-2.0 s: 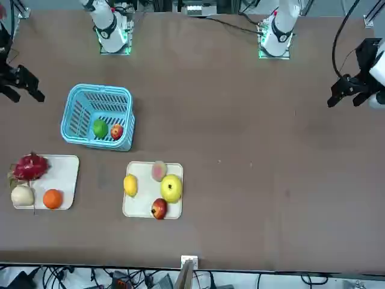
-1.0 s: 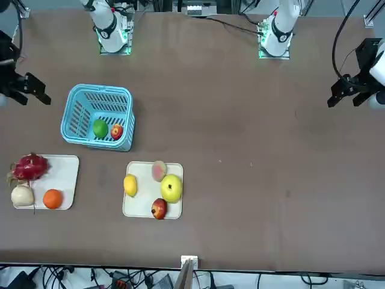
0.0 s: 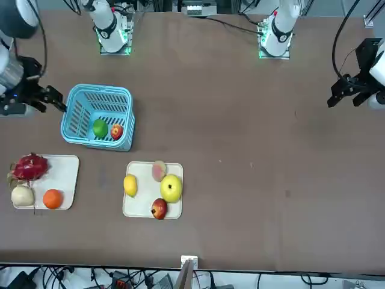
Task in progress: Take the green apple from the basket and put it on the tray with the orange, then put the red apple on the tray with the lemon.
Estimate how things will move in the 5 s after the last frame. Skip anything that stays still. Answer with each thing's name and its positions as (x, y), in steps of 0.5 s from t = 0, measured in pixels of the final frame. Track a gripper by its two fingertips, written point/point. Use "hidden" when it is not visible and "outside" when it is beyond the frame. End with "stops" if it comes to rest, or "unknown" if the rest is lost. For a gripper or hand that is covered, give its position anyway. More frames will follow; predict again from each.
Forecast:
green apple: (100, 128) (100, 128) (100, 128) (100, 128) (100, 128) (100, 129) (99, 129) (96, 129) (81, 138) (62, 150) (49, 160)
left gripper: (65, 111)/(44, 111) (82, 117)/(63, 117) (90, 120)/(73, 121) (95, 123)/(80, 123) (101, 125)/(87, 126) (105, 128)/(92, 128) (105, 129)/(93, 130) (102, 129)/(90, 131) (88, 138)/(74, 140) (69, 150)/(54, 152) (56, 161)/(40, 163)

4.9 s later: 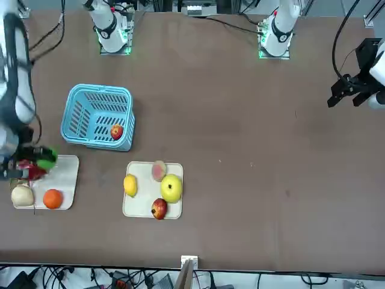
green apple: (47, 158) (53, 166) (60, 173) stops
left gripper: (55, 159)/(38, 161) (61, 166)/(45, 168) (67, 174)/(52, 175) (61, 172)/(45, 174) (60, 150)/(42, 151) (76, 132)/(60, 130) (107, 126)/(99, 119) (119, 129)/(111, 123) (120, 131)/(113, 125) stops

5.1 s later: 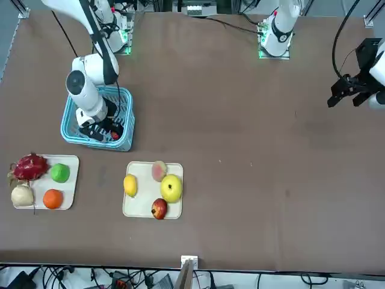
small red apple: (117, 131) (117, 131) (117, 131) (117, 131) (113, 126) (98, 109) (99, 129) (120, 157) (136, 175) (141, 177) (141, 182)
left gripper: (121, 134)/(114, 128) (121, 134)/(114, 129) (121, 135)/(114, 129) (121, 135)/(114, 129) (119, 132)/(111, 123) (103, 117)/(99, 105) (104, 137)/(99, 124) (125, 163)/(120, 152) (143, 181)/(137, 171) (147, 182)/(143, 173) (151, 184)/(144, 175)

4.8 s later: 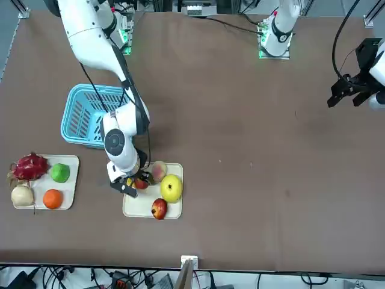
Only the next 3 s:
left gripper: (152, 184)/(144, 175) (151, 185)/(144, 176) (125, 182)/(123, 173) (95, 170)/(95, 160) (54, 142)/(49, 128) (41, 122)/(22, 117) (34, 112)/(8, 111)

